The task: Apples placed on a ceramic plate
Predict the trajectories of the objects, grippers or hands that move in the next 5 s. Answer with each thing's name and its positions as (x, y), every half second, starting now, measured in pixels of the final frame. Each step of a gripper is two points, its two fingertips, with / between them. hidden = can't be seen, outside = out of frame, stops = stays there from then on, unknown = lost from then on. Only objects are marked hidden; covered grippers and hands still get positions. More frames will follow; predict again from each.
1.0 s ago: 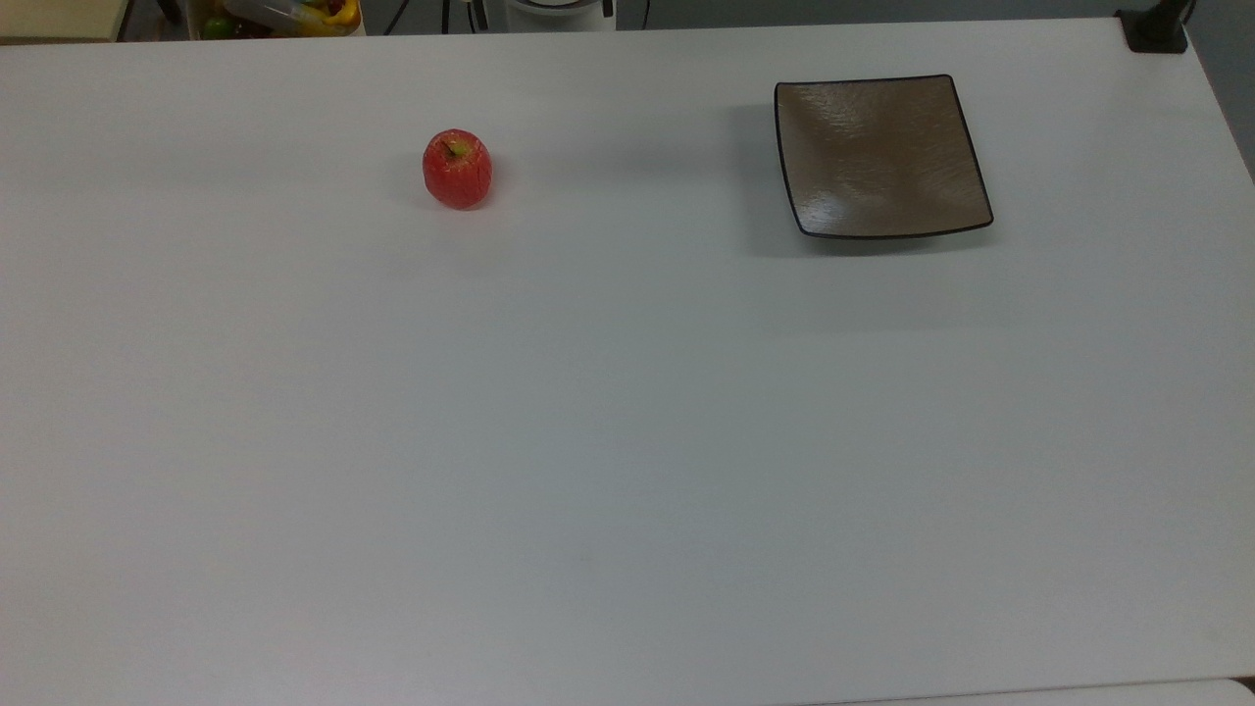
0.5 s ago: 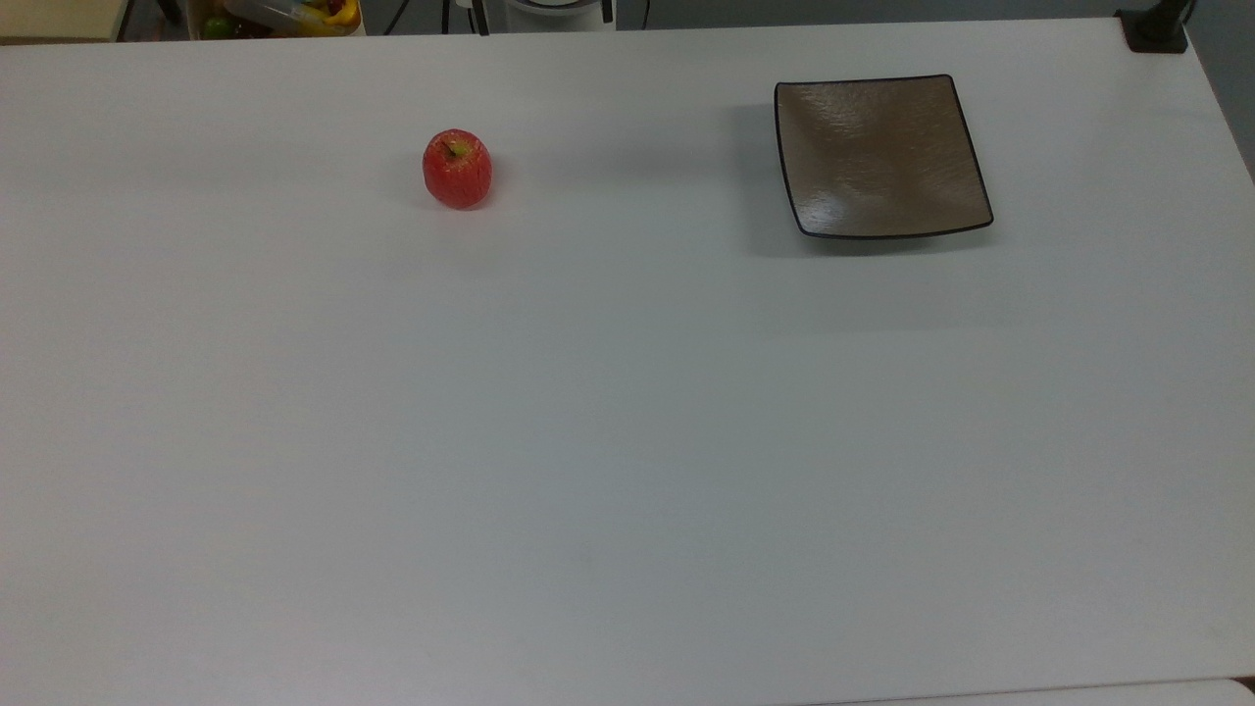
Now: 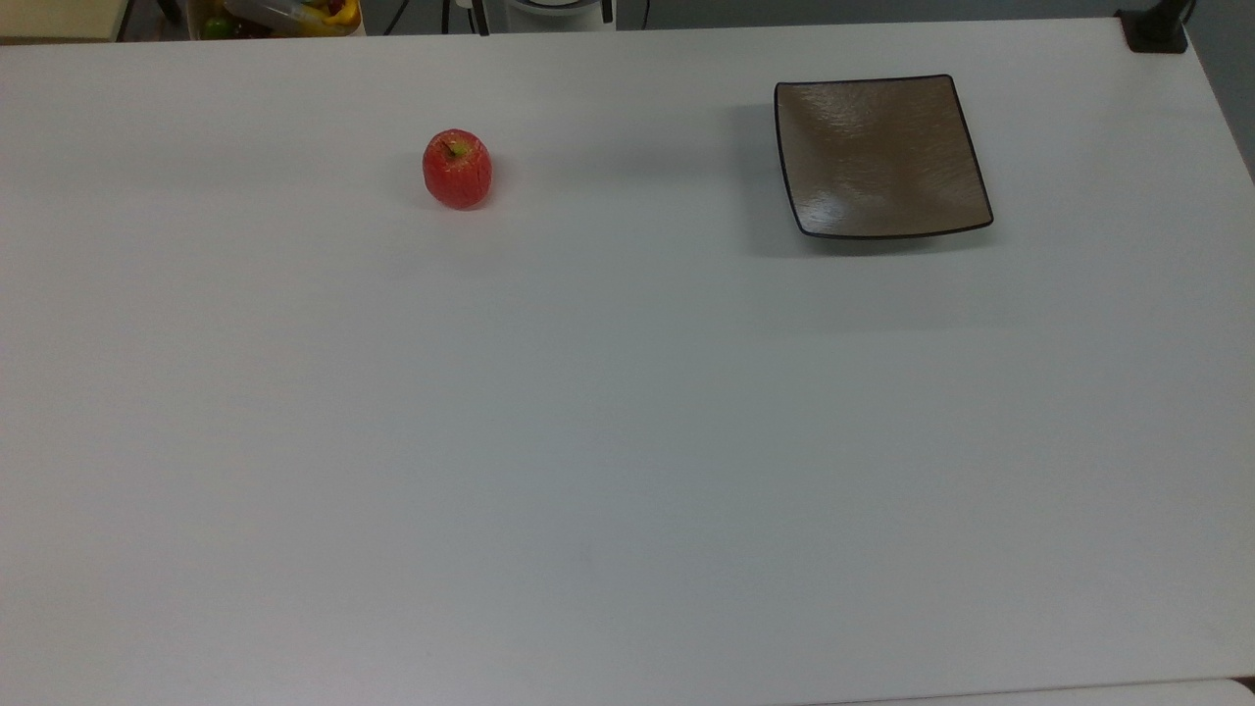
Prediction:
red apple: (457, 169) (457, 169) (457, 169) (457, 169) (457, 169) (457, 169) (457, 169) (456, 170) (451, 166) (442, 137) (448, 73)
gripper: (485, 40)/(597, 27) (488, 37)/(597, 16) (478, 38)/(576, 3) (414, 88)/(503, 56) (409, 141)/(489, 110) (415, 151)/(490, 120) (423, 178)/(492, 147) (419, 188)/(485, 158) (422, 187)/(476, 162) (407, 163)/(466, 140) (396, 82)/(469, 58)

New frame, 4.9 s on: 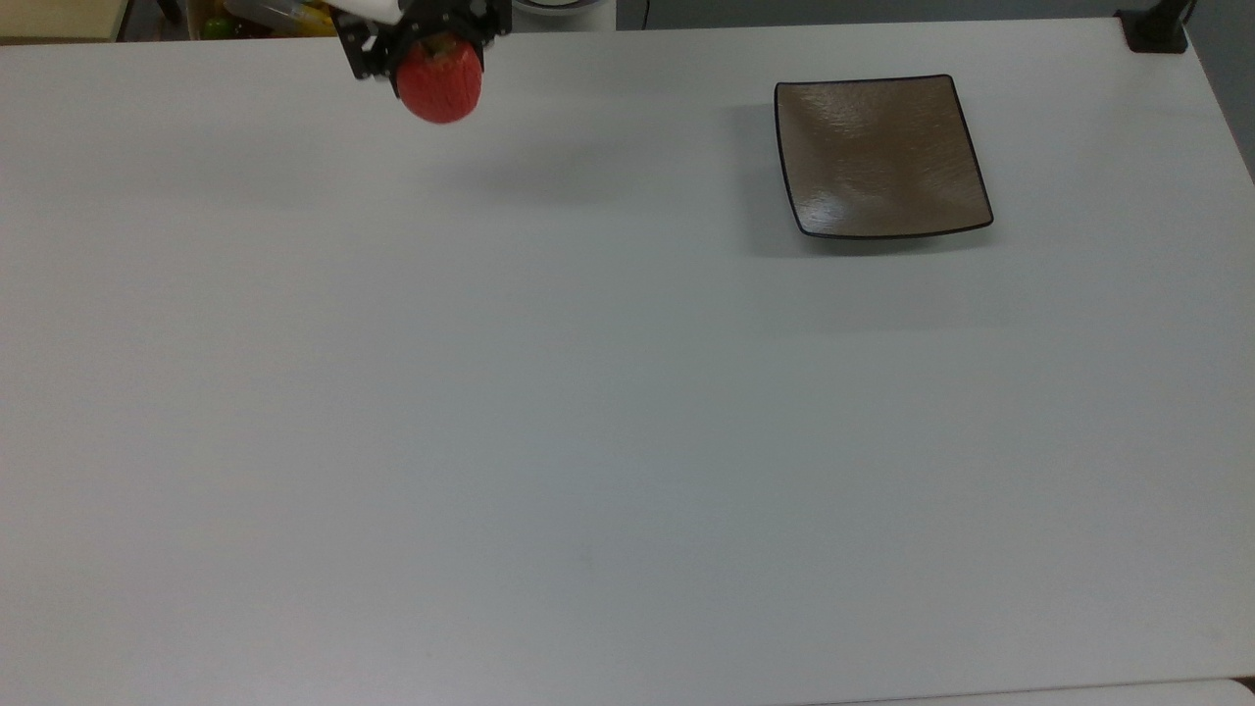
red apple: (437, 78) (512, 46) (694, 37) (797, 59) (863, 98) (877, 145) (875, 158) stops
gripper: (401, 99)/(471, 75) (469, 69)/(542, 44) (652, 53)/(721, 26) (769, 55)/(831, 24) (834, 111)/(893, 86) (847, 159)/(902, 138) (836, 166)/(905, 139) (844, 154)/(922, 127) (737, 59)/(837, 49) outside/(667, 10) (474, 29)/(588, 24)

